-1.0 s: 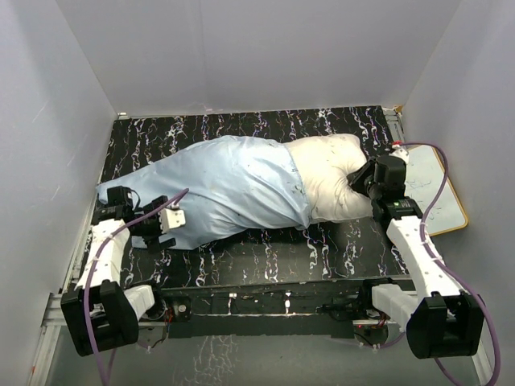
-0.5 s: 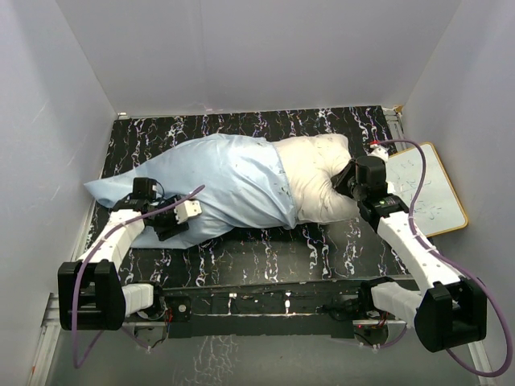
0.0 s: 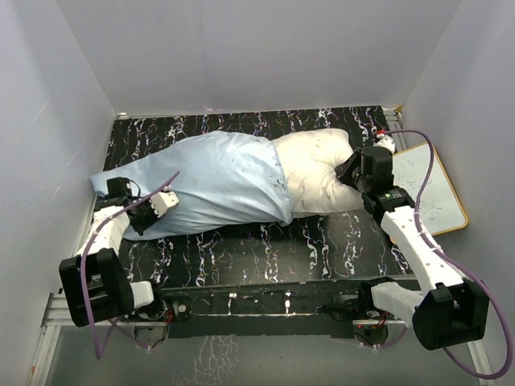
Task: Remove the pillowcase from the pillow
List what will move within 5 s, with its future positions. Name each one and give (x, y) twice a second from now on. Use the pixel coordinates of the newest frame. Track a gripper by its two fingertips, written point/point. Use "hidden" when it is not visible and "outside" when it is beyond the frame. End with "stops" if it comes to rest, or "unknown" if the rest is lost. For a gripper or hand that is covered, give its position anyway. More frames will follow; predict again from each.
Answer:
white pillow: (268, 176) (284, 172) (300, 173) (300, 175) (286, 173) (278, 172) (277, 168) (287, 159) (303, 146) (319, 134) (317, 118)
light blue pillowcase: (203, 184) (197, 181) (186, 188) (189, 194) (181, 195) (166, 194) (167, 196) (169, 200) (170, 204) (170, 207) (131, 187)
robot's left gripper: (151, 224)/(152, 225) (119, 207)/(120, 208) (96, 207)/(97, 207) (91, 216)/(93, 217) (134, 185)/(145, 209) (149, 170)/(159, 186) (165, 191)/(165, 192) (125, 202)/(126, 202) (94, 221)/(95, 222) (98, 201)/(98, 201) (70, 144)/(71, 144)
robot's right gripper: (338, 168)/(341, 169) (368, 156)/(370, 158) (373, 154)/(375, 157) (383, 138)/(384, 141) (339, 160)/(341, 162) (334, 144)/(336, 144) (330, 141)/(332, 141) (355, 118)/(357, 119) (394, 113)/(396, 115) (374, 93)/(376, 96) (357, 62)/(358, 64)

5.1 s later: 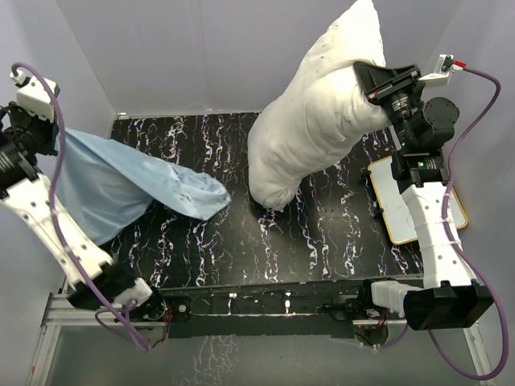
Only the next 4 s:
white pillow: (316, 114) (304, 133) (273, 154) (276, 159) (278, 160) (277, 160) (276, 160) (274, 156) (272, 154)
light blue pillowcase: (121, 182) (101, 187) (147, 213) (158, 221) (160, 223) (161, 220) (162, 216) stops
robot's left gripper: (58, 126)/(59, 127) (71, 107)/(73, 107) (153, 144)/(161, 146) (129, 136)/(157, 146) (130, 189)/(159, 193) (154, 202)/(179, 202) (161, 196)/(185, 199) (162, 194)/(186, 197) unknown
robot's right gripper: (358, 62)/(359, 64) (347, 115)/(348, 116) (326, 163)/(335, 173) (366, 153)/(391, 171) (383, 190)/(407, 209) (364, 198)/(390, 212) (344, 198)/(372, 203) (341, 184)/(368, 187) unknown

